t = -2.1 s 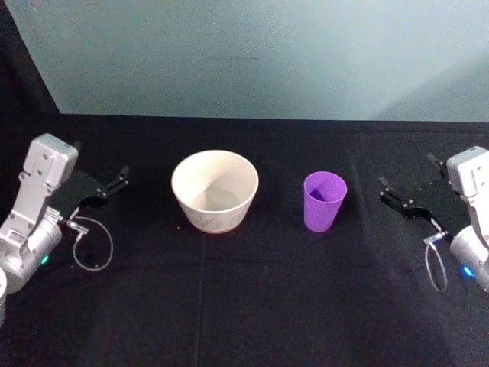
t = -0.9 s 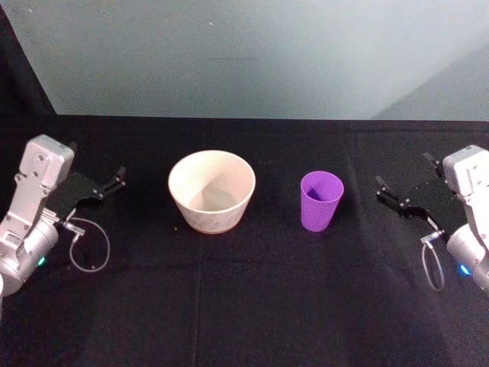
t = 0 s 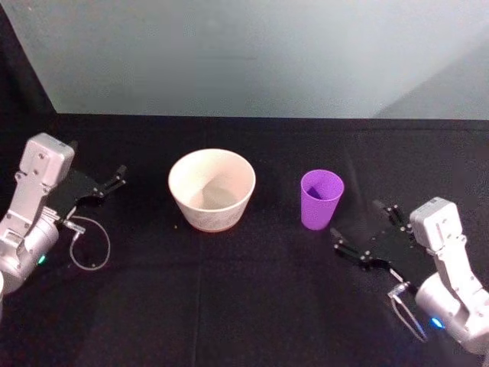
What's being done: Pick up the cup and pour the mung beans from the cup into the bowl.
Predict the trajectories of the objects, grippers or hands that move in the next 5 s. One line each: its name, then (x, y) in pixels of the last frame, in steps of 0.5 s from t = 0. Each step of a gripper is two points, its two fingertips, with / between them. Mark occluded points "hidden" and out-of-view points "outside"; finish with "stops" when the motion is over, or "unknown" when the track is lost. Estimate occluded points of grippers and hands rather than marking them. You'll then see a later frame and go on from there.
purple cup: (321, 200) (321, 200) (321, 199) (320, 197) (323, 184) (331, 158) stops
robot's right gripper: (325, 232)/(364, 204) (301, 209)/(341, 187) (287, 202)/(325, 182) (287, 198)/(318, 181) (293, 177)/(322, 163) (295, 151)/(325, 138) stops

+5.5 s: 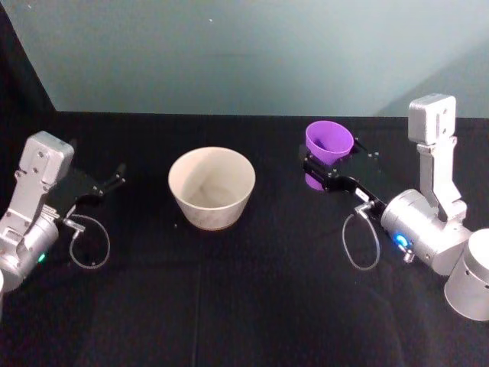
purple cup: (328, 154) (328, 156) (328, 157) (328, 158) (320, 153) (301, 141) (268, 134) (250, 136) (246, 139) (245, 141) (244, 143)
green mung beans: hidden hidden hidden hidden hidden (306, 148) (280, 143) hidden hidden hidden (234, 158)
robot's right gripper: (295, 152)/(325, 139) (294, 152)/(325, 139) (294, 152)/(325, 139) (295, 152)/(325, 139) (292, 152)/(323, 137) (270, 147)/(298, 121) (244, 151)/(262, 117) (229, 156)/(237, 120) (224, 154)/(225, 119) (224, 154)/(221, 119) (224, 156)/(219, 122)

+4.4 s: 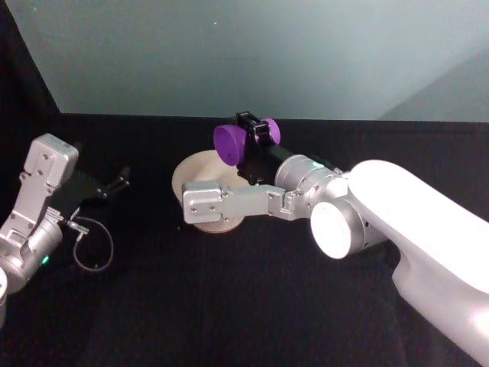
green mung beans: hidden (234, 158) (232, 159) (229, 161) (227, 162) (226, 163) (222, 172) (219, 180) (216, 187) (214, 193) (213, 195)
robot's right gripper: (224, 154)/(221, 119) (224, 155)/(219, 122) (225, 157)/(218, 123) (226, 158)/(217, 125) (225, 159)/(216, 127) (226, 159)/(216, 128) (226, 158)/(215, 127) (226, 158)/(214, 127) (226, 158)/(214, 127) (224, 156)/(212, 126) (224, 154)/(210, 124)

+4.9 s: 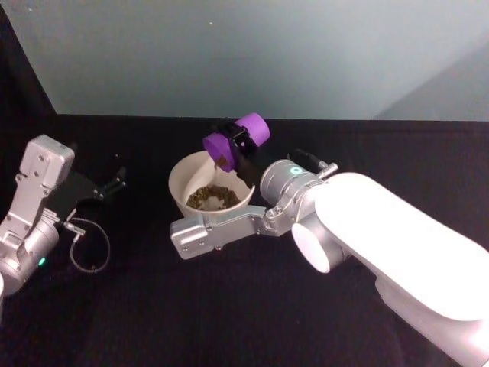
purple cup: (236, 142) (238, 140) (237, 138) (238, 135) (245, 118) (274, 102) (300, 114) (307, 143) (307, 148) (307, 161) (305, 179)
robot's right gripper: (223, 154)/(210, 124) (228, 153)/(209, 127) (229, 149)/(206, 128) (228, 150)/(206, 127) (226, 133)/(219, 99) (249, 112)/(263, 75) (270, 124)/(298, 94) (276, 152)/(305, 132) (275, 153)/(305, 133) (276, 160)/(305, 140) (275, 178)/(303, 160)

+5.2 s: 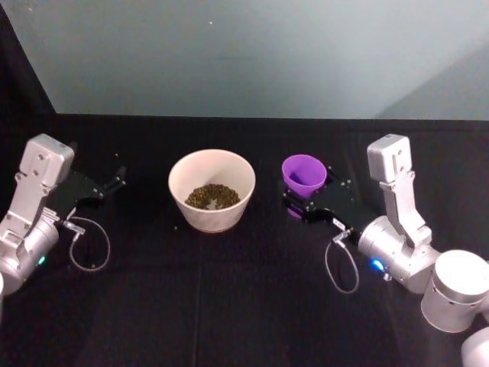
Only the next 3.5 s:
purple cup: (303, 186) (301, 194) (301, 197) (306, 200) stops
robot's right gripper: (273, 185)/(300, 168) (272, 196)/(299, 179) (270, 198)/(300, 179) (272, 183)/(310, 159) (299, 156)/(339, 135) (341, 161)/(384, 143) (345, 172)/(387, 156) (345, 172)/(387, 156)

